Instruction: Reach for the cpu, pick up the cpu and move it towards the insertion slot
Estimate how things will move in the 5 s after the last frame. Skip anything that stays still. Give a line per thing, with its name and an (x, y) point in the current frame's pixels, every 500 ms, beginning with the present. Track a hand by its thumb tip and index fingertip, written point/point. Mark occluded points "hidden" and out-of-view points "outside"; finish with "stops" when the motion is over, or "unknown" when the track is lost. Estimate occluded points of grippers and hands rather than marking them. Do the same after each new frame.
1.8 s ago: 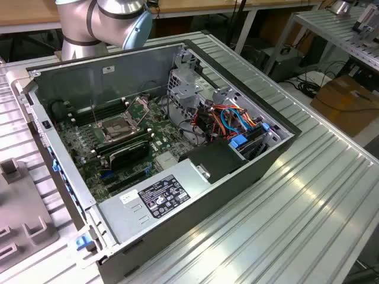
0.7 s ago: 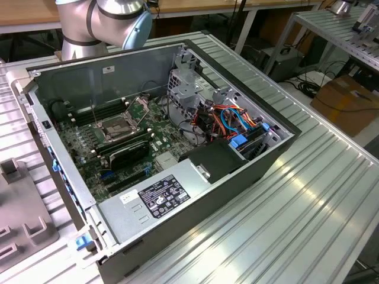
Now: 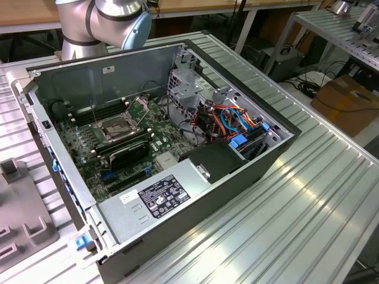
human hand: outside outside outside outside outside (329, 282)/(335, 276) (273, 283)/(285, 276) (274, 283)/(285, 277) outside outside outside

